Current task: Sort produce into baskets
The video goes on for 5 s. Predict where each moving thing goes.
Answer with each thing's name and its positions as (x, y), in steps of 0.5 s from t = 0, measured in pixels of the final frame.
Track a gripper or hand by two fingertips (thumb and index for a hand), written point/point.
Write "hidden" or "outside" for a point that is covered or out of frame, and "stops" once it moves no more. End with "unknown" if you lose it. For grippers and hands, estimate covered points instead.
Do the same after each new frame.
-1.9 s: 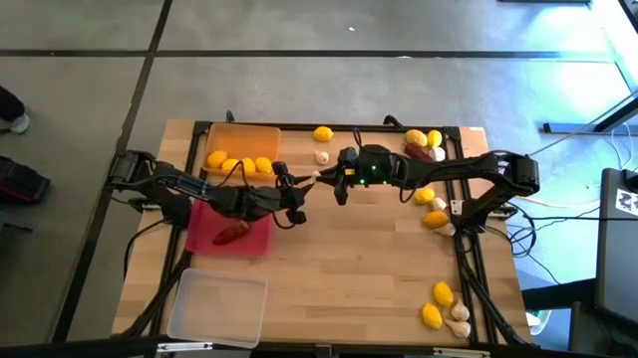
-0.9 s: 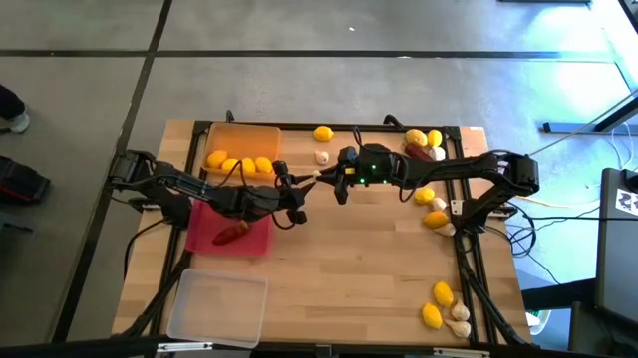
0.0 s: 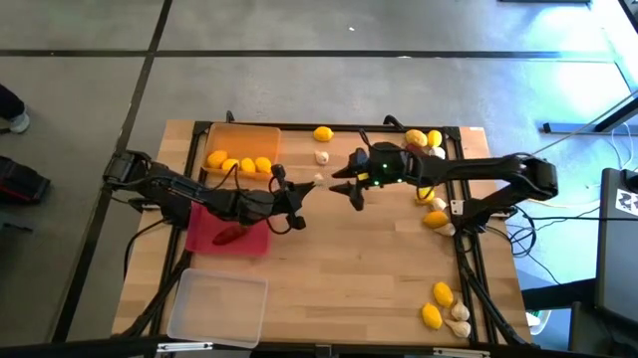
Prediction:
small white garlic bulb: (318, 180) (298, 214) hidden hidden hidden hidden hidden hidden hidden (199, 285) (199, 285)
robot's left gripper: (314, 185)/(314, 185) (295, 218)/(295, 218) (257, 267)/(257, 267) (217, 286)/(217, 287) (196, 292)/(196, 292) (197, 291)/(198, 292) (197, 286)/(200, 290) (197, 284)/(202, 292) (218, 265)/(222, 271) (244, 230)/(247, 238) (256, 204)/(260, 212)
robot's right gripper: (331, 187)/(334, 176) (360, 196)/(364, 185) (363, 202)/(367, 190) (362, 201)/(366, 190) (362, 199)/(366, 188) (362, 199)/(367, 187) (362, 198)/(367, 186) (363, 198)/(367, 187) (362, 198)/(367, 186) (355, 193)/(360, 180) (340, 178)/(349, 162)

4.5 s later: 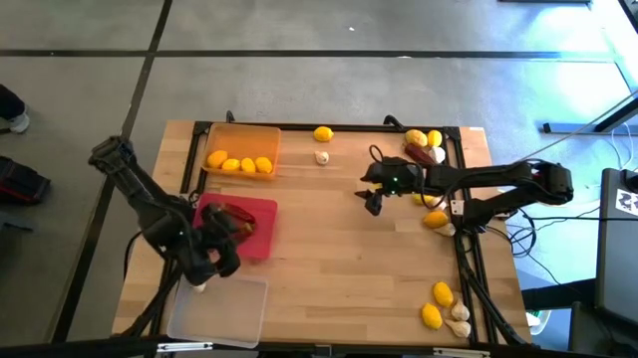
white garlic bulb with stem: (321, 157) (321, 157) (321, 157) (321, 157) (321, 157) (321, 156) (323, 153) (325, 160) (317, 179) (309, 192) (305, 196)
robot's left gripper: (244, 230)/(247, 238) (256, 204)/(260, 212) (274, 204)/(276, 212) (285, 200)/(286, 208) (285, 198)/(287, 206) (286, 196)/(288, 204) (287, 195)/(289, 203) (287, 195)/(288, 203) (285, 187)/(289, 201) (285, 186)/(290, 201) (289, 196)/(291, 212)
robot's right gripper: (355, 193)/(360, 180) (340, 178)/(349, 162) (335, 166)/(345, 152) (323, 162)/(333, 148) (320, 160)/(331, 147) (320, 161)/(330, 149) (325, 155)/(328, 151) (323, 161)/(326, 157) (318, 181)/(320, 176) (309, 203)/(309, 197) (308, 205)/(308, 198)

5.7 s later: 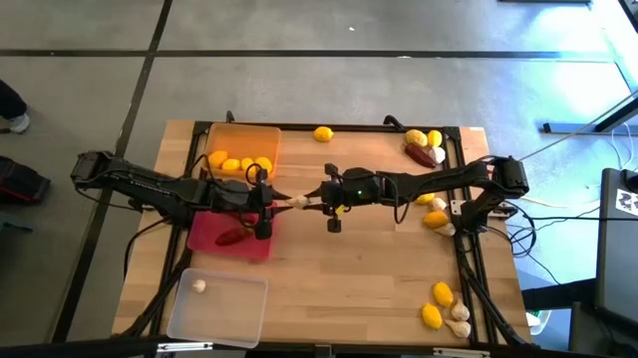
white garlic bulb with stem: (299, 202) (300, 202) (293, 209) (276, 226) (253, 255) (230, 276) (214, 283) (209, 283) (204, 284) (200, 292) (198, 300)
robot's left gripper: (292, 200)/(293, 207) (292, 203)/(292, 204) (288, 210)/(288, 210) (267, 226)/(267, 226) (244, 263)/(244, 263) (220, 280)/(220, 281) (205, 285)/(205, 285) (200, 286)/(201, 286) (195, 284)/(198, 290) (212, 270)/(215, 275) (241, 233)/(242, 242)
robot's right gripper: (305, 204)/(304, 197) (304, 204)/(304, 196) (325, 204)/(326, 188) (339, 194)/(341, 182) (340, 192)/(342, 183) (339, 191)/(340, 182) (338, 189)/(340, 179) (339, 190)/(341, 181) (339, 191)/(340, 181) (338, 196)/(339, 185) (346, 198)/(350, 178)

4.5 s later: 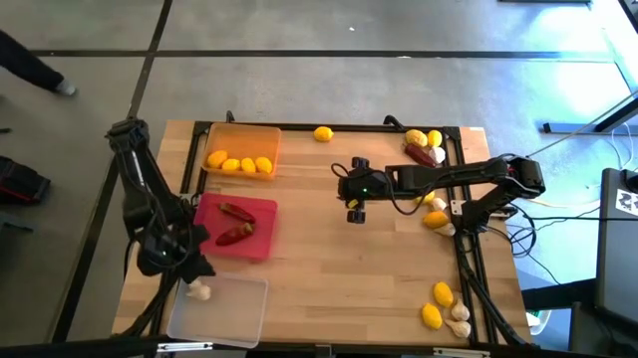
white garlic bulb with stem: (200, 292) (198, 300) (196, 307) stops
human hand: outside outside (3, 58)/(31, 69) (12, 153)/(27, 160) outside outside (52, 51)/(61, 56) outside outside outside outside
robot's left gripper: (212, 270)/(215, 275) (241, 233)/(242, 242) (258, 201)/(260, 212) (263, 194)/(265, 205) (268, 193)/(271, 204) (268, 193)/(271, 204) (270, 193)/(273, 204) (270, 193)/(273, 204) (270, 193)/(273, 204) (269, 188)/(273, 198) (280, 182)/(285, 196)
robot's right gripper: (338, 196)/(339, 185) (346, 198)/(350, 178) (385, 193)/(393, 177) (414, 199)/(421, 186) (423, 195)/(429, 181) (426, 200)/(435, 184) (422, 201)/(430, 184) (425, 200)/(430, 183) (424, 195)/(427, 186) (402, 194)/(405, 186) (379, 194)/(381, 186)

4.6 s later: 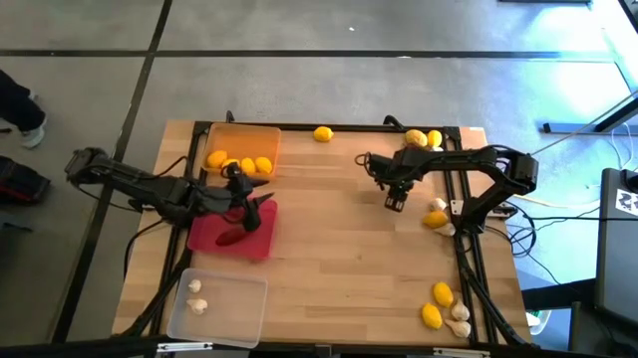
yellow lemon: hidden hidden (326, 189) (315, 193) (306, 196) (306, 195) (305, 193) (300, 186) (289, 171) (266, 147) (245, 136)
robot's left gripper: (269, 183)/(274, 194) (282, 178)/(288, 194) (296, 178)/(302, 196) (301, 185)/(306, 204) (305, 187)/(309, 207) (306, 191)/(309, 203) (306, 191)/(308, 203) (299, 183)/(303, 194) (285, 169)/(291, 179) (262, 145)/(270, 153) (242, 137)/(250, 143)
robot's right gripper: (397, 194)/(400, 185) (373, 194)/(375, 186) (333, 192)/(335, 182) (313, 198)/(314, 189) (309, 201)/(310, 191) (309, 201)/(310, 191) (330, 205)/(331, 188) (364, 207)/(367, 193) (373, 203)/(378, 193) stops

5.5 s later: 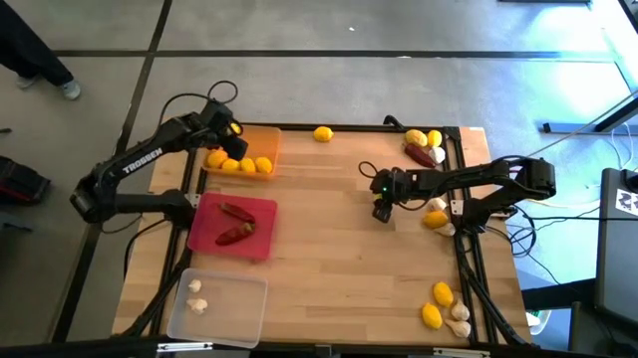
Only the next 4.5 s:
yellow lemon: (232, 129) (230, 130) (232, 130) (233, 136) (235, 138) (236, 140) hidden hidden (241, 145) (242, 145)
robot's left gripper: (224, 135)/(233, 141) (222, 139)/(232, 144) (224, 138)/(234, 142) (223, 140)/(232, 145) (222, 141)/(232, 146) (220, 140)/(233, 147) (232, 127)/(245, 136) (260, 147)/(270, 159) (272, 160)/(281, 173) (271, 161)/(280, 173)
robot's right gripper: (374, 202)/(379, 192) (374, 200)/(379, 190) (374, 200)/(380, 190) (374, 200)/(379, 190) (374, 200)/(379, 190) (374, 200)/(379, 190) (370, 198)/(376, 188) (362, 187)/(372, 171) (361, 165)/(372, 152) (355, 156)/(366, 144)

